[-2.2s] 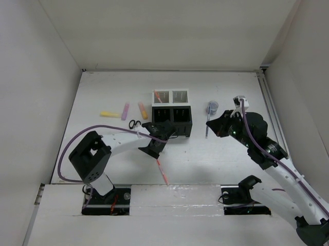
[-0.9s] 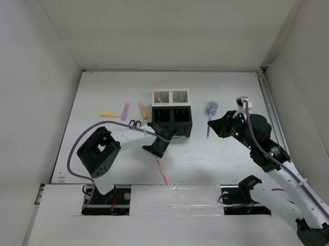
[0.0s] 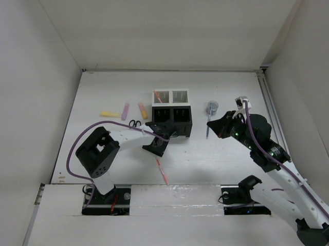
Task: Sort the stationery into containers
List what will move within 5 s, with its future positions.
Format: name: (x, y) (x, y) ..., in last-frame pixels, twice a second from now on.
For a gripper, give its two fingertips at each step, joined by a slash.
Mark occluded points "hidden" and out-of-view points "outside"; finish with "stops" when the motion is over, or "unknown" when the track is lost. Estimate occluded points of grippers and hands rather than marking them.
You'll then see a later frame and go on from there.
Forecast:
blue pen: (209, 122) (209, 122) (208, 122) (208, 123) (207, 123) (207, 124) (206, 124) (204, 125) (200, 125) (176, 143) (155, 153)
clear pen cap: hidden hidden hidden hidden hidden (162, 150) (162, 150) hidden hidden (145, 115) (136, 119)
robot's left gripper: (162, 153)/(165, 146) (161, 152)/(164, 145) (161, 151)/(163, 145) (161, 150)/(163, 146) (161, 151)/(161, 150) (161, 150)/(162, 149) (164, 146)/(165, 145) (162, 156)/(163, 155) (168, 141)/(169, 140) (149, 118)/(150, 118) (137, 121)/(138, 121)
robot's right gripper: (208, 122)/(208, 122) (208, 123)/(208, 122) (208, 123)/(208, 123) (207, 123)/(207, 123) (207, 124)/(207, 124) (207, 124)/(207, 124) (206, 125)/(206, 125) (203, 126)/(203, 126) (201, 126)/(201, 126) (178, 143)/(178, 143) (153, 156)/(153, 156)

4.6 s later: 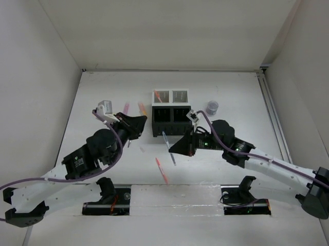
blue pen: (169, 149) (151, 154) (148, 151) (146, 148) (146, 147) stops
clear pen cap: (145, 115) (134, 120) (135, 121) stops
robot's left gripper: (144, 116)/(145, 116) (136, 121)/(137, 121) (138, 122)/(139, 122) stops
robot's right gripper: (169, 149)/(169, 149) (151, 156)/(151, 156) (147, 153)/(147, 153) (146, 150)/(146, 150) (146, 149)/(146, 148) stops

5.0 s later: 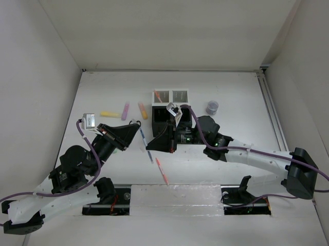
blue pen: (146, 145) (146, 144) (146, 145) (147, 148) (150, 148) (153, 148) (154, 146) (153, 146) (153, 145) (150, 145) (149, 146)
clear pen cap: (135, 122) (136, 122) (139, 125) (142, 129) (145, 132) (147, 133) (149, 132) stops
robot's left gripper: (137, 124)/(138, 124) (139, 124)/(139, 124) (141, 126)/(142, 126) (144, 131)/(145, 131) (146, 134)/(147, 134) (149, 136)/(150, 136) (150, 134)/(151, 134) stops
robot's right gripper: (146, 146)/(146, 146) (146, 146)/(146, 146) (146, 146)/(146, 146) (147, 149)/(147, 149) (150, 150)/(150, 150) (153, 149)/(153, 149) (153, 147)/(153, 147) (152, 146)/(152, 146) (153, 145)/(153, 145) (151, 145)/(151, 145) (148, 146)/(148, 146)

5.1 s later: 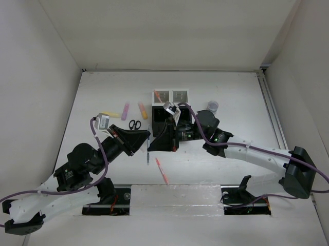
blue pen: (149, 146) (148, 146) (146, 143) (145, 140) (144, 137) (146, 137) (151, 122) (157, 97) (158, 82) (158, 84) (161, 87)
clear pen cap: (149, 130) (148, 131) (146, 128) (144, 125) (143, 123) (144, 126) (149, 112) (155, 86) (156, 71) (156, 74) (159, 76)
robot's left gripper: (149, 132)/(150, 132) (148, 133)/(149, 133) (148, 136)/(150, 137) (144, 138)/(149, 141) (130, 134)/(142, 140) (120, 133)/(134, 131) (117, 133)/(132, 131) (117, 134)/(132, 132) (118, 135)/(133, 134) stops
robot's right gripper: (148, 146)/(148, 146) (147, 147)/(147, 147) (146, 147)/(146, 146) (144, 145)/(144, 144) (143, 140)/(143, 140) (145, 139)/(145, 139) (150, 128)/(151, 128) (159, 97)/(159, 97) (159, 85)/(159, 85) (158, 86)/(158, 86) (161, 88)/(161, 88)

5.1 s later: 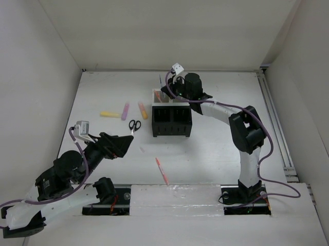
blue pen: (161, 87) (162, 90) (162, 91) (161, 94) (160, 96) stops
clear pen cap: (160, 77) (160, 80) (160, 82) (158, 85) (155, 90) stops
robot's left gripper: (118, 136)/(132, 136) (115, 136)/(128, 136) (116, 136)/(129, 136) (115, 136)/(129, 136) (115, 136)/(127, 136) (112, 137)/(125, 134) (116, 143)/(134, 133) (126, 138)/(143, 128) (102, 122)/(114, 107) (103, 130)/(117, 116) (105, 130)/(120, 118)
robot's right gripper: (162, 89)/(162, 88) (162, 91)/(162, 91) (162, 93)/(163, 92) (160, 94)/(162, 92) (159, 97)/(164, 93) (154, 98)/(168, 89) (164, 154)/(179, 144) (167, 167)/(181, 158) (164, 169)/(179, 160) (162, 171)/(175, 163) (157, 170)/(169, 163)

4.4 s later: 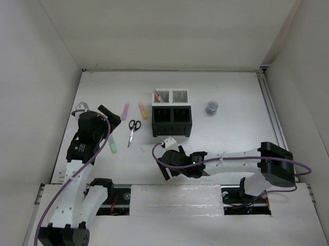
orange pen: (162, 171) (163, 171) (164, 171) (169, 164) (178, 153) (186, 146) (191, 140) (191, 138) (191, 138) stops
robot's left gripper: (105, 130)/(118, 117) (104, 130)/(119, 117) (105, 129)/(121, 118) (105, 129)/(121, 118) (115, 142)/(129, 130) (114, 140)/(127, 127) (114, 128)/(128, 115) (124, 133)/(138, 121) (123, 146)/(136, 133) (130, 149)/(144, 136) (132, 149)/(144, 138)
robot's right gripper: (164, 171)/(177, 163) (158, 170)/(170, 162) (161, 170)/(165, 167) (167, 166)/(168, 166) (181, 148)/(181, 147) (186, 143)/(186, 143) (190, 137)/(191, 137) (191, 135)/(191, 135) (188, 136)/(189, 136) stops

